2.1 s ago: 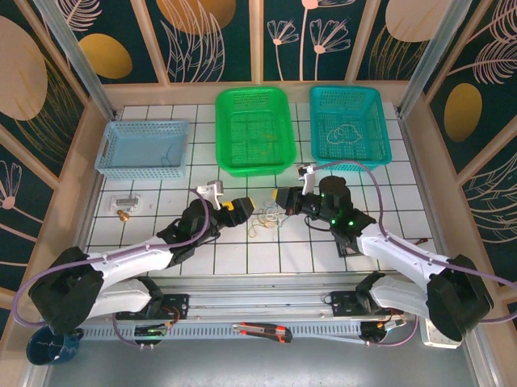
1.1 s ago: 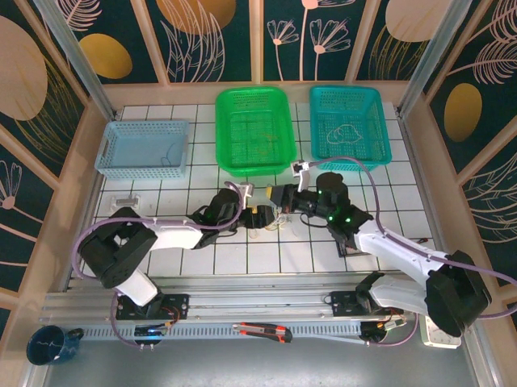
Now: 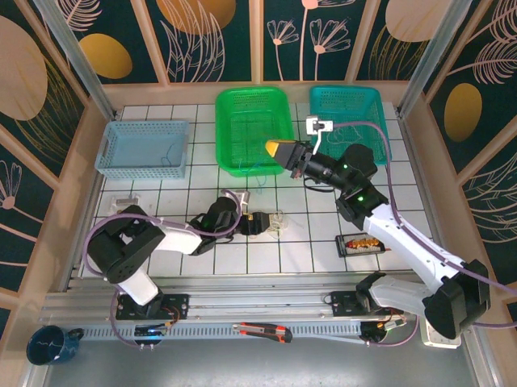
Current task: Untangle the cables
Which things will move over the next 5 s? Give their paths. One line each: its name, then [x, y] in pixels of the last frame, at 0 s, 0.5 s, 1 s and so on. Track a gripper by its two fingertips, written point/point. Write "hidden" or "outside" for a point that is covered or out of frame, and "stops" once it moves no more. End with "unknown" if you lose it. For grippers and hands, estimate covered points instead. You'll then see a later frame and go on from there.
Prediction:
blue cable: [257, 171] [266, 171] [263, 160] [265, 167] [267, 176] [267, 184] [244, 176] [205, 158] [166, 140] [161, 146] [164, 157]
robot's left gripper: [251, 217]/[269, 218] [237, 211]/[257, 213] [238, 177]/[255, 181] [247, 165]/[260, 168] [252, 164]/[262, 165] [258, 158]/[258, 158] [241, 110]/[241, 110] [183, 50]/[183, 50] [133, 61]/[133, 61] [125, 90]/[125, 90] [145, 134]/[145, 134]
robot's right gripper: [268, 145]/[268, 145] [275, 137]/[275, 137] [277, 137]/[277, 137] [278, 139]/[278, 139] [278, 142]/[278, 142] [278, 148]/[278, 148] [275, 161]/[280, 162] [277, 167]/[285, 168] [281, 171]/[289, 171] [283, 175]/[293, 176] [285, 178]/[294, 179]

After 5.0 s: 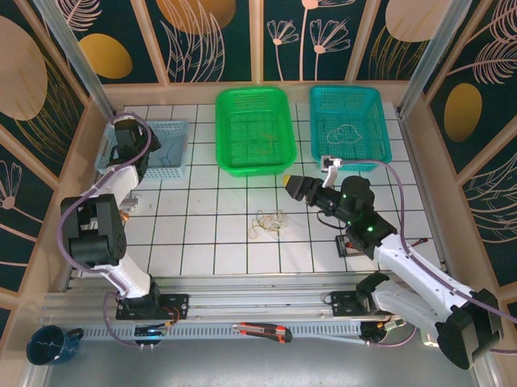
yellow cable: [259, 227] [259, 227] [259, 227] [259, 227] [259, 227] [259, 227] [259, 227] [258, 219] [255, 202] [255, 193] [254, 183]
robot's left gripper: [145, 135]/[146, 135] [130, 141]/[154, 129] [144, 136]/[166, 124] [205, 186]/[224, 182] [237, 219]/[252, 221] [245, 217]/[256, 218] [249, 219]/[255, 220] [251, 216]/[251, 216] [246, 187]/[246, 187] [244, 178]/[244, 178] [244, 172]/[244, 172]
robot's right gripper: [285, 178]/[295, 179] [287, 180]/[297, 181] [288, 190]/[301, 192] [285, 198]/[298, 200] [272, 211]/[287, 212] [270, 212]/[284, 212] [270, 216]/[284, 216] [272, 219]/[284, 219] [272, 217]/[284, 218] [271, 218]/[284, 219] [269, 199]/[284, 199]

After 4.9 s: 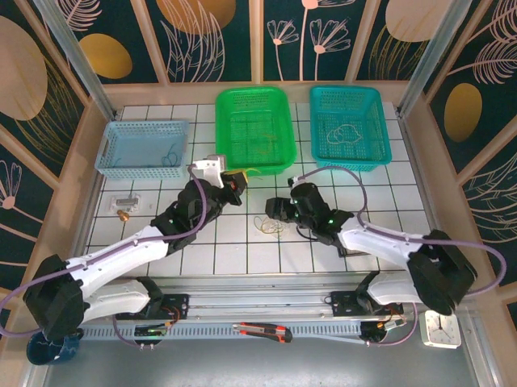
yellow cable: [253, 183] [256, 181] [257, 180] [259, 175] [255, 154] [253, 128] [254, 147] stops
robot's left gripper: [243, 172]/[243, 172] [247, 170]/[247, 170] [249, 170]/[249, 170] [244, 166]/[245, 166] [238, 136]/[238, 136] [238, 102]/[238, 102] [233, 101]/[257, 100] [227, 103]/[255, 104] [231, 178]/[256, 184] [240, 211]/[258, 219] [245, 213]/[257, 218]
robot's right gripper: [269, 204]/[283, 205] [272, 188]/[285, 186] [261, 178]/[273, 177] [280, 178]/[280, 178] [285, 186]/[285, 186] [287, 185]/[296, 186] [295, 184]/[307, 186] [295, 185]/[308, 188] [280, 216]/[294, 217] [278, 221]/[293, 222] [277, 220]/[292, 221]

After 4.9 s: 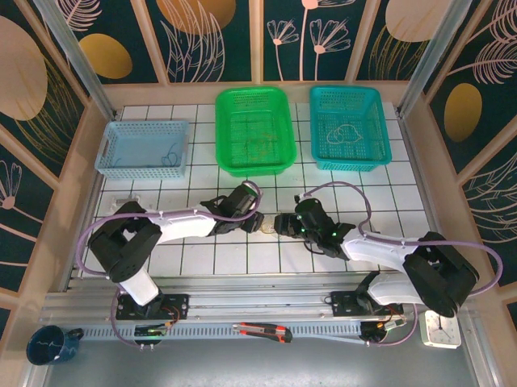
yellow cable: [267, 224] [267, 224] [268, 222] [267, 207] [265, 183] [264, 167] [267, 165] [273, 170] [268, 165] [261, 143] [261, 116]
robot's left gripper: [245, 212]/[258, 218] [248, 215]/[256, 219] [254, 216]/[254, 216] [252, 186]/[252, 186] [249, 161]/[249, 161] [249, 153]/[249, 153] [254, 148]/[254, 148] [259, 150]/[259, 150] [260, 146]/[260, 146] [250, 126]/[250, 126] [243, 96]/[243, 96]
robot's right gripper: [278, 221]/[292, 222] [278, 222]/[292, 223] [278, 225]/[292, 226] [278, 225]/[292, 226] [278, 225]/[292, 226] [274, 207]/[289, 208] [279, 196]/[294, 191] [264, 185]/[279, 178] [271, 183]/[272, 183] [277, 197]/[277, 197] [273, 198]/[293, 194]

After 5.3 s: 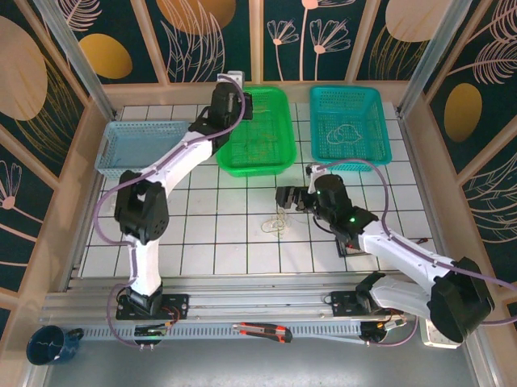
yellow cable: [258, 110] [252, 121] [246, 132] stops
robot's left gripper: [241, 95]/[241, 95] [229, 84]/[256, 86] [224, 107]/[252, 109] [213, 173]/[237, 172] [209, 179]/[233, 176] [209, 179]/[232, 175] [213, 185]/[236, 182] [212, 190]/[235, 186] [212, 189]/[235, 186] stops
robot's right gripper: [280, 189]/[305, 188] [288, 179]/[314, 183] [283, 196]/[298, 197] [267, 228]/[278, 225] [256, 227]/[265, 225] [258, 218]/[267, 216] [267, 208]/[277, 206] [264, 217]/[272, 214] [268, 221]/[276, 218] [272, 223]/[280, 219] [275, 223]/[275, 223]

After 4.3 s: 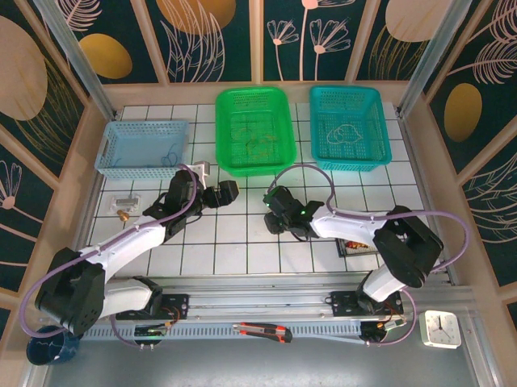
yellow cable: [272, 226] [272, 222] [272, 219] [271, 215] [270, 212] [269, 212] [270, 212] [270, 205] [270, 198] [272, 178] [274, 159]
white cable: [279, 224] [277, 225] [275, 225] [273, 226] [271, 223] [271, 222] [271, 222] [269, 217] [268, 213] [262, 204] [263, 199]
robot's left gripper: [212, 189]/[235, 186] [212, 187]/[235, 184] [218, 186]/[239, 181] [244, 189]/[257, 185] [251, 196]/[261, 193] [257, 199]/[264, 197] [266, 200]/[268, 199] [271, 191]/[271, 191] [272, 189]/[272, 189] [275, 163]/[275, 163] [272, 139]/[272, 139]
robot's right gripper: [271, 221]/[280, 217] [273, 222]/[274, 222] [270, 212]/[270, 212] [270, 213]/[270, 213] [269, 210]/[269, 210] [268, 211]/[268, 211] [268, 212]/[268, 212] [266, 213]/[271, 210] [262, 204]/[268, 201] [262, 203]/[263, 202] [263, 210]/[268, 209]

